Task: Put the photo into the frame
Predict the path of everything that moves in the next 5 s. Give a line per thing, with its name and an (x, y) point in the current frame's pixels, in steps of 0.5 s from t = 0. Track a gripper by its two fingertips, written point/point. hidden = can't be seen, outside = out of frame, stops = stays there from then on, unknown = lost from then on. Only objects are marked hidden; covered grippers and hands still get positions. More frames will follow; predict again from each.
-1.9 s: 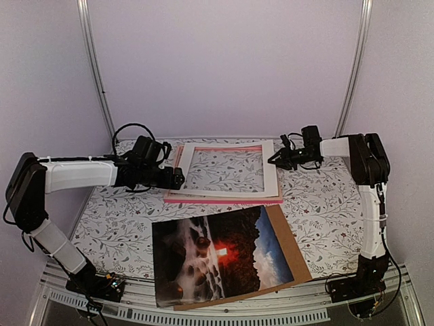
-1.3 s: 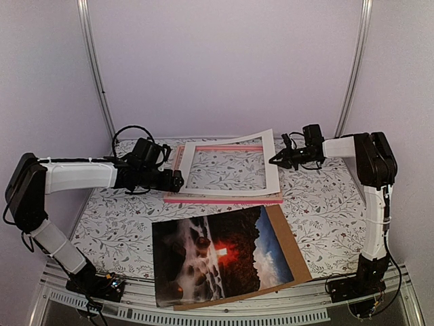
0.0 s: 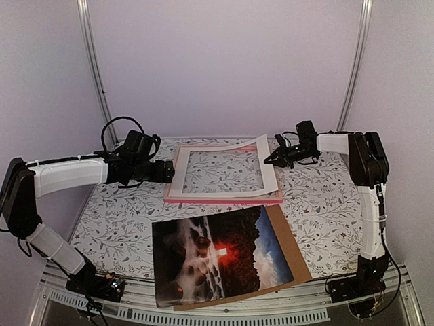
landscape photo with white back: (216, 252) (216, 252) (216, 252) (216, 252) (216, 252) (216, 252) (216, 252) (216, 252) (216, 252) (216, 252) (210, 222)
robot's left gripper: (150, 171)/(173, 172) (150, 171)/(173, 172) (151, 171)/(173, 172) (149, 171)/(172, 173) (147, 175)/(170, 176) (145, 204)/(166, 203) (146, 225)/(165, 222) (151, 224)/(166, 221) (154, 222)/(163, 220) (157, 220)/(161, 219) (159, 218)/(159, 218)
robot's right gripper: (265, 162)/(265, 162) (264, 162)/(266, 164) (265, 165)/(271, 169) (267, 165)/(274, 170) (276, 165)/(285, 169) (269, 196)/(281, 197) (257, 215)/(267, 216) (255, 219)/(265, 221) stops

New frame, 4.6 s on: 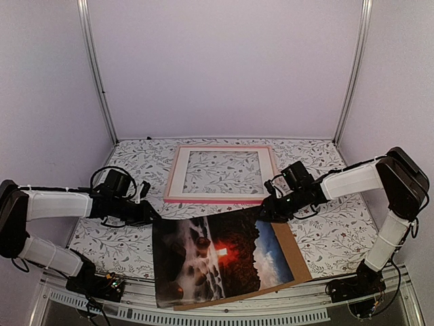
landscape photo with white back: (216, 252) (208, 212) (199, 172) (191, 130) (195, 138) (206, 174) (217, 210) (216, 214) stops
robot's left gripper: (158, 220)/(161, 219) (159, 212)/(159, 212) (155, 167)/(155, 167) (144, 95)/(144, 95) (196, 152)/(196, 152) (232, 221)/(232, 221) (233, 242)/(233, 242) (219, 255)/(219, 255) (216, 264)/(216, 265) (215, 267)/(214, 267) (213, 268)/(213, 269)
robot's right gripper: (255, 217)/(264, 220) (254, 216)/(265, 220) (254, 178)/(268, 183) (270, 149)/(284, 156) (284, 144)/(297, 153) (275, 167)/(287, 176) (270, 187)/(282, 194) (269, 186)/(281, 189) (266, 191)/(277, 193) (260, 193)/(270, 193) (258, 194)/(266, 195)

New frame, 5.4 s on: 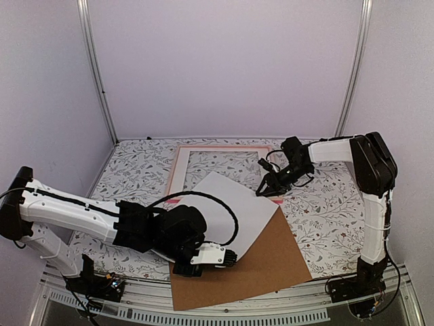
landscape photo with white back: (215, 218) (214, 222) (215, 226) (216, 229) (217, 228) (220, 216) (229, 208) (237, 203) (234, 205) stops
robot's left gripper: (213, 268)/(213, 268) (211, 268)/(211, 269) (211, 269)/(211, 269) (210, 269)/(210, 269) (211, 266)/(210, 272) (211, 256)/(209, 276) (206, 232)/(209, 266) (189, 196)/(208, 215) (172, 210)/(192, 213) (171, 213)/(190, 214) (173, 215)/(191, 215)
robot's right gripper: (257, 195)/(263, 196) (259, 199)/(262, 200) (264, 206)/(266, 207) (266, 212)/(268, 213) (268, 209)/(268, 209) (271, 190)/(271, 190) (289, 167)/(289, 167) (296, 192)/(296, 192) (292, 197)/(293, 198) (290, 202)/(292, 204) (289, 206)/(293, 208)

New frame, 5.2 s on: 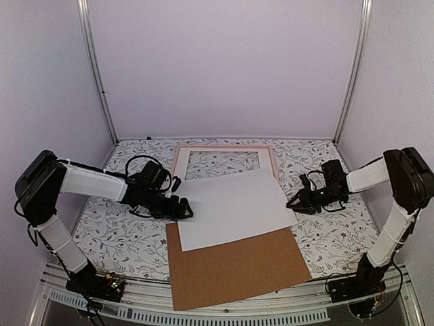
landscape photo with white back: (233, 207) (232, 208) (232, 197) (233, 184) (233, 171) (231, 169) (228, 165) (215, 140) (207, 133) (190, 132) (192, 145)
robot's left gripper: (174, 215)/(192, 215) (176, 214)/(193, 214) (174, 213)/(191, 213) (159, 197)/(178, 195) (151, 185)/(170, 181) (152, 187)/(171, 182) (153, 187)/(172, 182) (143, 180)/(163, 173) (137, 178)/(157, 170) (133, 178)/(153, 170) (122, 177)/(141, 167)
robot's right gripper: (288, 205)/(293, 209) (284, 207)/(287, 210) (286, 202)/(287, 202) (289, 177)/(289, 177) (278, 170)/(278, 170) (271, 169)/(271, 169) (269, 148)/(269, 148) (245, 107)/(245, 107) (223, 93)/(223, 93) (211, 86)/(211, 86) (226, 142)/(226, 142)

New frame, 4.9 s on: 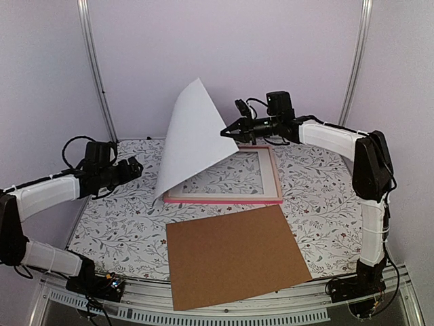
landscape photo with white back: (190, 141) (199, 163) (206, 173) (209, 178) (211, 181) (213, 183) (215, 167) (220, 164) (221, 169) stops
robot's left gripper: (122, 177)/(142, 167) (132, 179)/(149, 169) (148, 194)/(164, 184) (156, 195)/(168, 186) (163, 190)/(168, 186) (167, 186)/(167, 186) (170, 163)/(170, 163) (175, 166)/(175, 166) (178, 169)/(178, 169) (178, 173)/(179, 172) (176, 174)/(180, 172)
robot's right gripper: (222, 134)/(222, 134) (237, 145)/(237, 145) (253, 166)/(253, 166) (261, 185)/(261, 185) (261, 187)/(262, 187) (261, 188)/(261, 188) (262, 177)/(262, 177) (264, 169)/(265, 169) (265, 176)/(266, 176) (266, 179)/(268, 180) (266, 180)/(270, 182)

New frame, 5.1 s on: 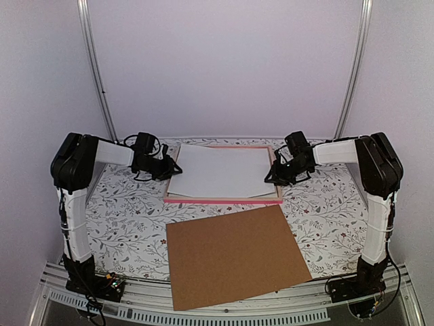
robot's left gripper: (176, 175)/(181, 171) (176, 175)/(183, 171) (175, 175)/(183, 171) (174, 175)/(184, 170) (171, 174)/(183, 170) (163, 169)/(176, 165) (156, 180)/(175, 176) (154, 220)/(174, 216) (159, 236)/(176, 232) (164, 235)/(179, 231) (159, 232)/(176, 228)
robot's right gripper: (266, 181)/(271, 182) (268, 182)/(274, 184) (269, 180)/(275, 182) (269, 179)/(276, 181) (270, 178)/(277, 181) (272, 173)/(280, 176) (278, 185)/(294, 188) (278, 216)/(294, 218) (276, 222)/(291, 224) (276, 226)/(286, 229) (277, 215)/(281, 218)

